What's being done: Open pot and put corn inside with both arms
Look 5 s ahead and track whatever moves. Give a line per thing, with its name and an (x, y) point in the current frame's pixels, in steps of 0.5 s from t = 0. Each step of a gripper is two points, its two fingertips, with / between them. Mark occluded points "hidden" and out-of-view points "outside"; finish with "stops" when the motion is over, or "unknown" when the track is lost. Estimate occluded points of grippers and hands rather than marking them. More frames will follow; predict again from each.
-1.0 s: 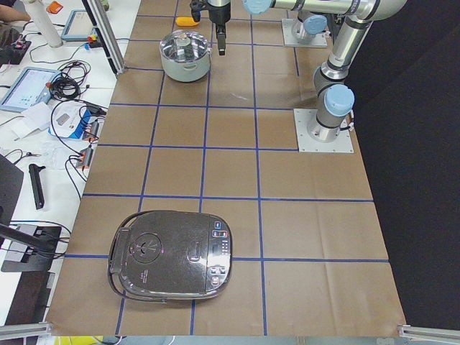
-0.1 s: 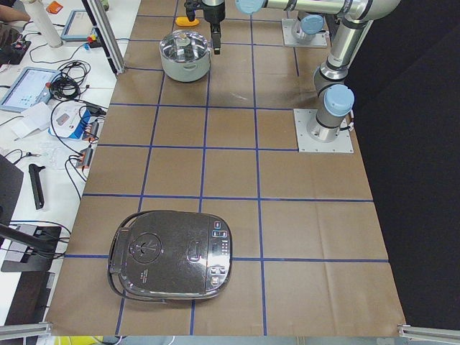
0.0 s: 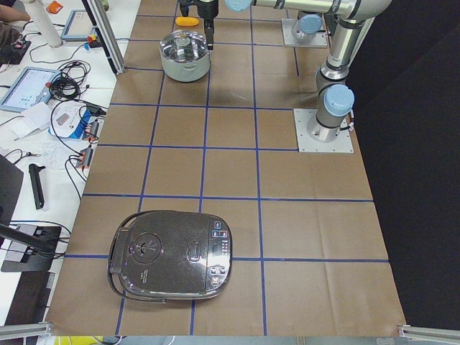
glass pot lid: (184, 45) (184, 45) (184, 45) (183, 42) (183, 40) (180, 60) (177, 89) (174, 118) (174, 123) stops
yellow corn cob: (187, 22) hidden hidden hidden hidden hidden hidden (186, 53) hidden hidden (184, 54)
left gripper: (211, 50)/(211, 45) (196, 47)/(196, 42) (181, 45)/(182, 39) (182, 40)/(182, 36) (182, 36)/(182, 33) (180, 56)/(180, 52) (177, 85)/(177, 81) (173, 114)/(174, 110) (174, 112)/(174, 105) (187, 87)/(187, 81) (205, 57)/(205, 51)
right gripper: outside outside (186, 23)/(187, 19) outside outside outside outside (185, 58)/(185, 52) (185, 45)/(185, 40) outside outside

